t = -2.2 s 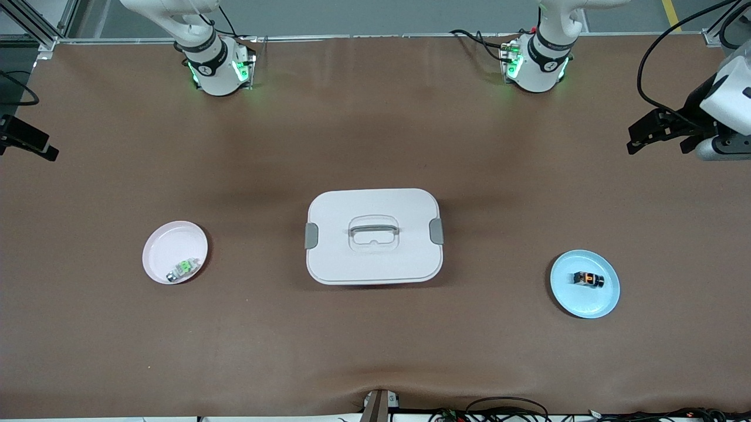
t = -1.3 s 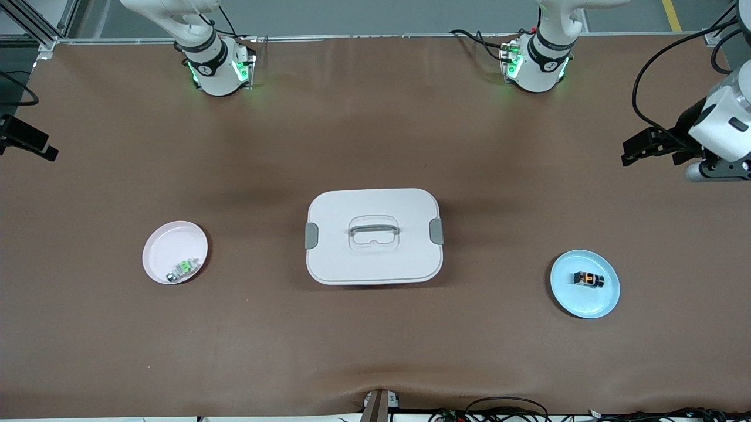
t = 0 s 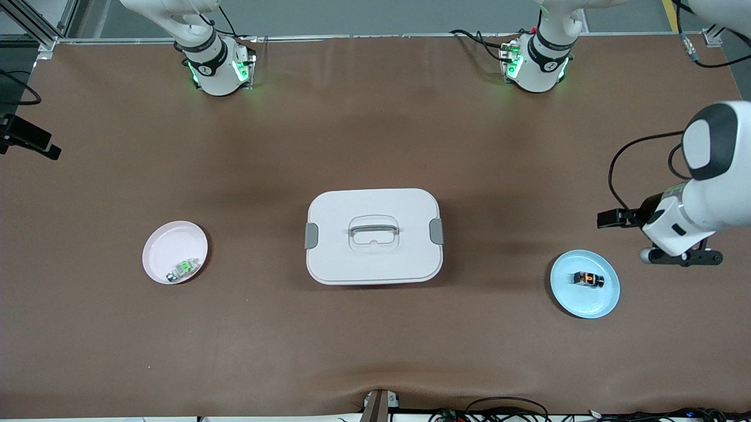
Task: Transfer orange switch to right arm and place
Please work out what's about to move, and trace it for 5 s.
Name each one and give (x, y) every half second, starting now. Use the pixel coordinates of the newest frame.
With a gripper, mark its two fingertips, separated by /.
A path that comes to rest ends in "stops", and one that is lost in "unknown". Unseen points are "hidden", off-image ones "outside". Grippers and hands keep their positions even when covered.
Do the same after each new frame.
robot's left gripper: (600, 223)/(639, 224) (585, 248)/(621, 250) (585, 260)/(620, 264) (580, 266)/(613, 272) (573, 270)/(604, 277) (572, 276)/(604, 283) (571, 280)/(603, 288) (573, 281)/(598, 286) (574, 281)/(597, 286) (577, 286)/(601, 286) (586, 296)/(603, 280)
robot's right gripper: (8, 149)/(56, 154) (10, 151)/(59, 154) (7, 153)/(58, 154) (6, 154)/(57, 155) (6, 154)/(57, 155) (3, 154)/(54, 155) (0, 154)/(52, 154) outside/(35, 152) outside/(40, 152) outside/(50, 153) outside/(50, 153)

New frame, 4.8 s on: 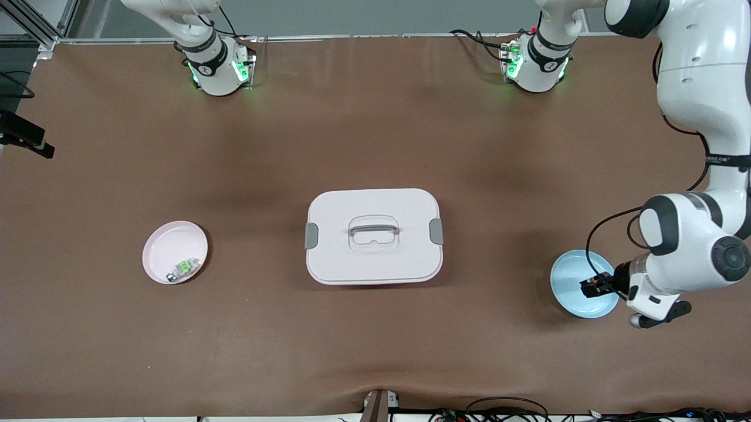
orange and black switch: (591, 284) (586, 280) (557, 266) (487, 238) (414, 209) (353, 185) (327, 175) (316, 169) (307, 164) stops
robot's left gripper: (585, 292)/(606, 283) (580, 293)/(592, 273) (554, 278)/(557, 250) (489, 252)/(491, 221) (413, 219)/(415, 187) (353, 195)/(356, 165) (322, 182)/(326, 154) (307, 173)/(312, 147) stops
robot's right gripper: outside/(51, 153) outside/(48, 155) (6, 170)/(56, 168) (16, 185)/(65, 184) (30, 196)/(75, 196) (51, 194)/(93, 192) (118, 190)/(144, 186) (169, 169)/(188, 164) (215, 158)/(236, 152) (267, 154)/(287, 147) (287, 156)/(309, 148)

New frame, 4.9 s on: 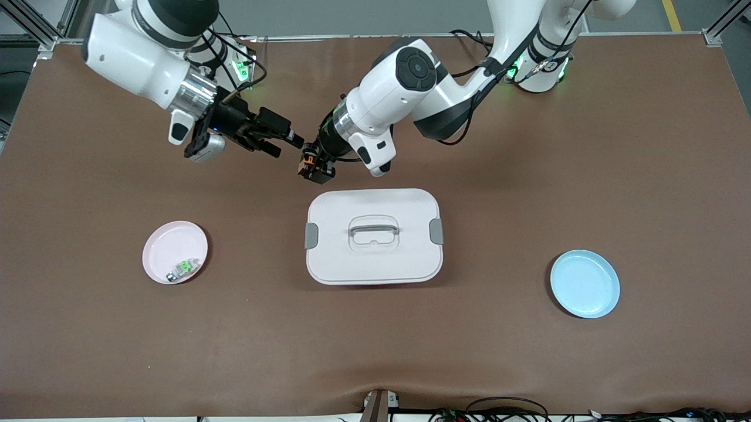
orange and black switch: (307, 164) (307, 164) (307, 164) (307, 164) (307, 164) (307, 164) (307, 165) (306, 165) (306, 165) (305, 166) (291, 171)
robot's right gripper: (281, 154)/(303, 145) (292, 167)/(315, 160) (305, 171)/(327, 164) (305, 170)/(326, 163) (286, 168)/(305, 160) (291, 166)/(310, 158) (299, 164)/(319, 155) (308, 164)/(318, 161) (308, 164)/(317, 161) (308, 165)/(317, 161) (290, 172)/(302, 167)

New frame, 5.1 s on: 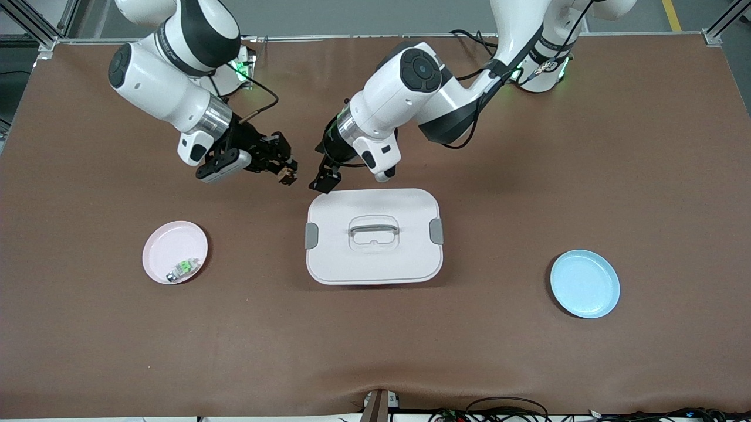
orange and black switch: (286, 172) (230, 186) (181, 201) (152, 217) (158, 229) (165, 235) (171, 239) stops
robot's left gripper: (312, 186)/(317, 152) (329, 196)/(344, 167) (372, 198)/(400, 181) (455, 204)/(490, 191) (525, 226)/(562, 215) (559, 222)/(597, 217) (573, 208)/(613, 207) (593, 198)/(637, 197) (603, 198)/(648, 197) stops
robot's right gripper: (283, 173)/(295, 168) (219, 189)/(231, 177) (169, 208)/(178, 194) (143, 224)/(151, 211) (150, 235)/(158, 223) (156, 243)/(164, 232) (165, 247)/(172, 236) (170, 248)/(177, 237) (166, 251)/(180, 230) (164, 253)/(181, 226) (141, 257)/(162, 228)

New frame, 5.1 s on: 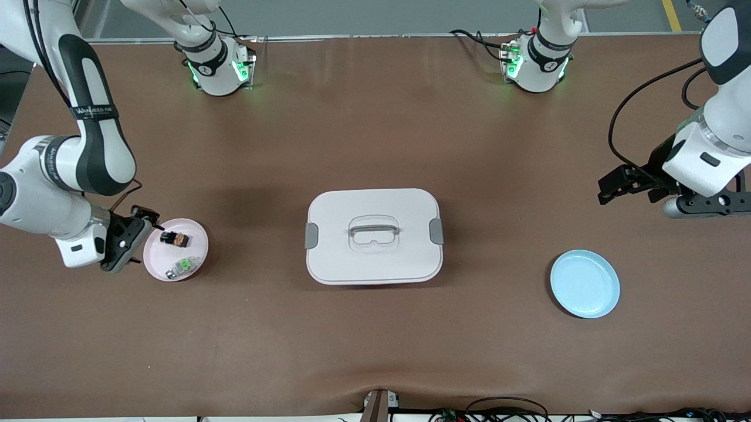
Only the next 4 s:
robot's left gripper: (602, 201)/(648, 199) (605, 203)/(650, 200) (613, 199)/(659, 196) (639, 172)/(688, 168) (636, 153)/(685, 149) (633, 148)/(681, 144) (629, 146)/(678, 144) stops
robot's right gripper: (136, 260)/(158, 230) (128, 268)/(161, 242) (111, 251)/(152, 241) (72, 242)/(115, 238) (58, 231)/(101, 228) (8, 196)/(53, 198) (15, 196)/(59, 199) (39, 187)/(85, 185) (35, 180)/(83, 176)

